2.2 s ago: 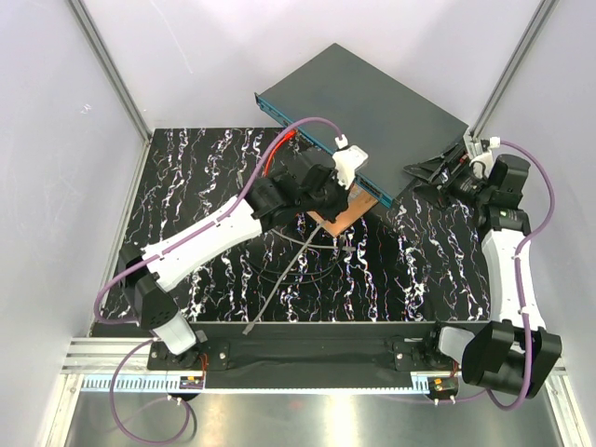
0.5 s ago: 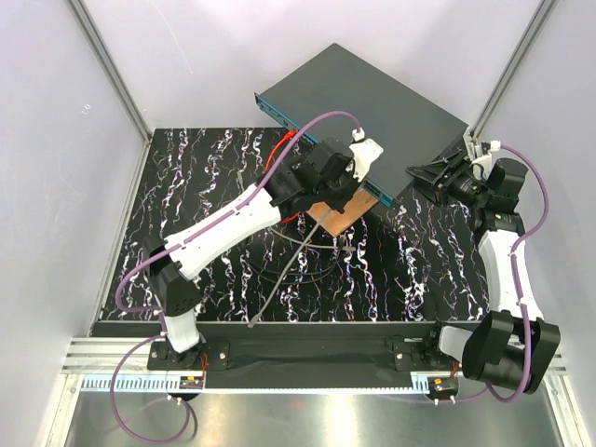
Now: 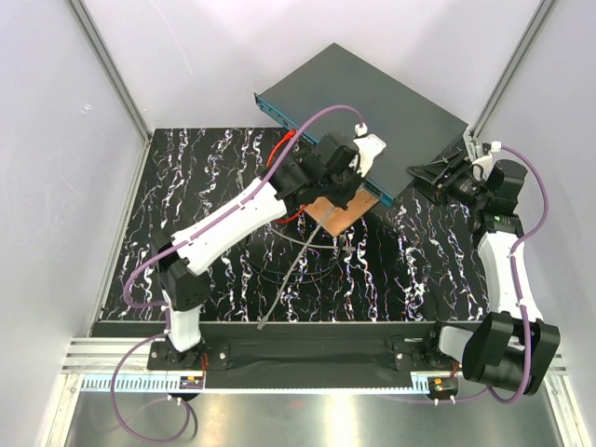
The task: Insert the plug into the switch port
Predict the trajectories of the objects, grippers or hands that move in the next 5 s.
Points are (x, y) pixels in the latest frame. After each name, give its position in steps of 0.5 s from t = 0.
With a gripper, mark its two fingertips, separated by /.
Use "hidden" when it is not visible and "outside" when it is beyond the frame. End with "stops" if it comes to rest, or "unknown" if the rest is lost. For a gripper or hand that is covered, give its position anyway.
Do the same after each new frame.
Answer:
gray network cable: (282, 235) (282, 235) (282, 235) (282, 235) (282, 235) (274, 227) (239, 192) (202, 156) (203, 169) (197, 175) (204, 177)
robot's left gripper: (352, 194)/(353, 195) (309, 203)/(322, 216) (209, 176)/(230, 174) (228, 180)/(241, 177) (235, 183)/(247, 181) (239, 188)/(241, 188) (203, 118)/(204, 118) (209, 113)/(210, 113) (232, 161)/(232, 162) (244, 177)/(245, 177) (251, 182)/(251, 182)
robot's right gripper: (408, 170)/(411, 181) (402, 163)/(410, 182) (424, 164)/(438, 182) (446, 160)/(464, 178) (460, 148)/(479, 167) (467, 142)/(486, 161) (464, 132)/(481, 148) (438, 120)/(448, 127) (327, 153)/(332, 152) (276, 187)/(279, 181) (267, 195)/(268, 192)

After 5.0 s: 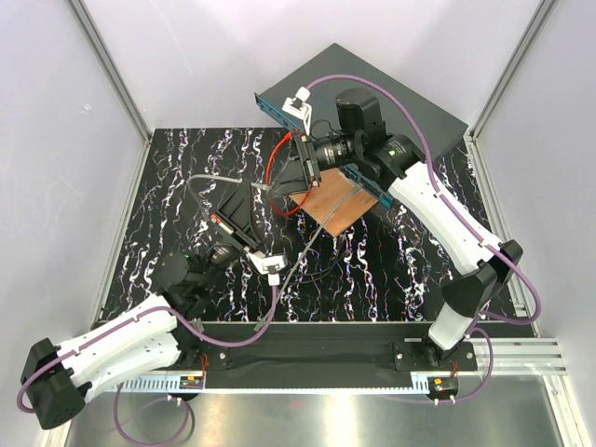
gray network cable: (203, 177) (213, 185) (221, 193) (236, 236) (242, 239) (246, 241) (248, 241) (249, 243) (253, 245) (256, 240) (286, 237)
robot's left gripper: (250, 182)/(251, 182) (241, 179)/(255, 193) (231, 188)/(249, 216) (266, 197)/(277, 225) (280, 225)/(284, 246) (284, 232)/(286, 244) (283, 227)/(285, 241) (283, 231)/(285, 239) (284, 238)/(284, 239) (290, 217)/(291, 217) (325, 208)/(326, 209)
robot's right gripper: (267, 195)/(268, 191) (271, 194)/(271, 194) (279, 196)/(279, 196) (290, 228)/(290, 228) (291, 229)/(291, 229) (291, 230)/(291, 230) (292, 233)/(292, 233) (291, 233)/(291, 233) (298, 251)/(297, 211) (336, 177)/(360, 160) (413, 162)/(432, 172)

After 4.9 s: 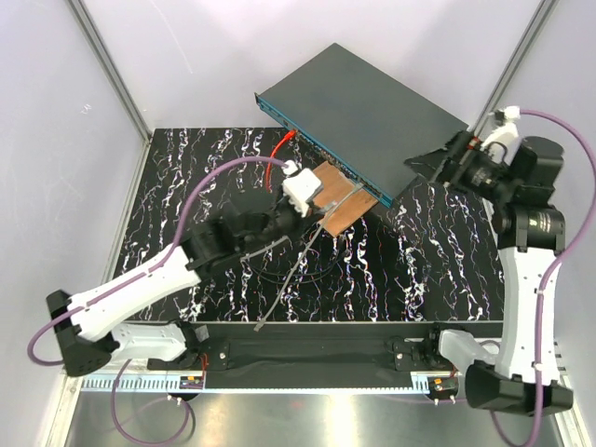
gray network cable: (284, 238) (299, 225) (301, 223) (306, 226) (308, 227) (307, 229) (305, 230) (306, 233) stops
robot's left gripper: (322, 211)/(322, 212) (335, 194)/(335, 194) (336, 194)/(336, 194) (342, 197)/(343, 197) (351, 193)/(352, 194) (350, 190)/(351, 190) (351, 190)/(351, 190) (353, 189)/(354, 189) (355, 188)/(356, 188) (355, 186)/(358, 188) (306, 181)/(323, 191)
robot's right gripper: (406, 161)/(426, 170) (414, 169)/(423, 187) (414, 162)/(419, 178) (413, 164)/(416, 177) stops

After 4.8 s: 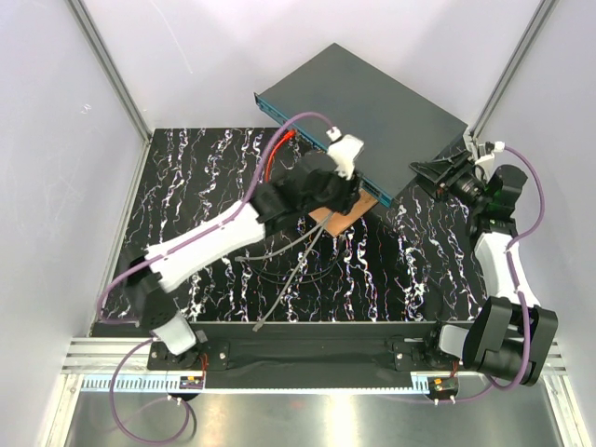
black network cable: (283, 269) (283, 269) (283, 269) (283, 269) (272, 258) (238, 211) (219, 206) (207, 210) (225, 240) (289, 299) (318, 326)
robot's left gripper: (344, 187)/(358, 195) (230, 173)/(249, 176) (216, 225)/(228, 223) (231, 232)/(240, 231) (233, 217)/(234, 217) (220, 155)/(220, 155) (229, 166)/(230, 166) (174, 126)/(174, 126) (207, 169)/(207, 169) (306, 216)/(307, 216) (341, 227)/(341, 227)
robot's right gripper: (410, 165)/(412, 175) (403, 164)/(410, 179) (411, 170)/(427, 182) (421, 174)/(443, 181) (428, 166)/(452, 172) (431, 159)/(455, 162) (431, 150)/(454, 152) (429, 146)/(450, 146) (429, 146)/(448, 144) (418, 172)/(429, 163) (375, 207)/(379, 189)

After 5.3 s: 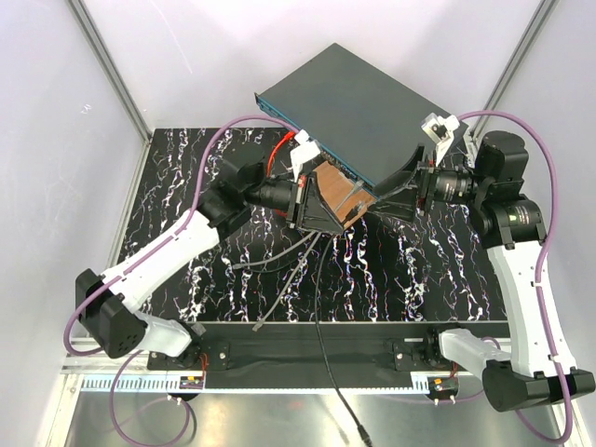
black network cable: (319, 331) (316, 292) (315, 277) (316, 279) (317, 281) (318, 280) (320, 279) (321, 279) (321, 279) (321, 280) (302, 288)
robot's left gripper: (343, 229)/(343, 229) (333, 224)/(333, 224) (327, 229)/(327, 230) (328, 230)/(328, 230) (330, 233)/(330, 234) (313, 203)/(322, 226) (336, 225)/(335, 242) (340, 238)/(340, 251) (342, 240)/(342, 249) (341, 245)/(341, 246) (326, 245)/(326, 245)
robot's right gripper: (368, 205)/(373, 189) (365, 204)/(372, 196) (358, 213)/(362, 210) (353, 226)/(355, 223) (353, 226)/(353, 225) (356, 227)/(356, 225) (355, 243)/(355, 240) (355, 242)/(355, 239) (354, 241)/(354, 238) (355, 240)/(355, 236) (356, 238)/(377, 216)

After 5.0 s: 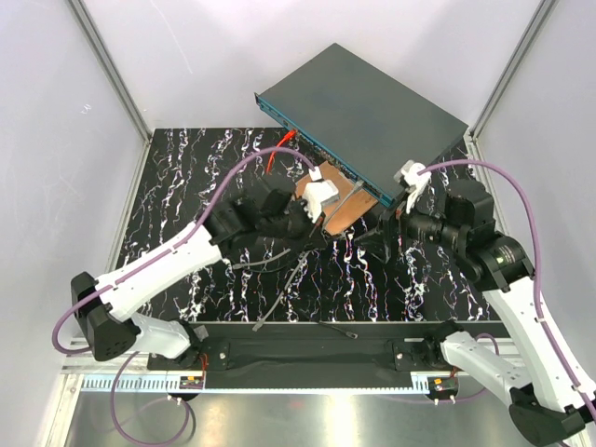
black network cable: (302, 288) (326, 274) (333, 268) (334, 264) stops
robot's left gripper: (326, 245)/(326, 245) (349, 220)/(349, 220) (353, 217)/(354, 217) (359, 207)/(359, 207) (356, 206)/(357, 206) (357, 204)/(357, 204) (358, 204)/(359, 204) (360, 203)/(360, 204) stops
robot's right gripper: (356, 238)/(377, 216) (392, 183)/(414, 192) (401, 176)/(416, 192) (399, 170)/(410, 186) (401, 173)/(408, 185) stops

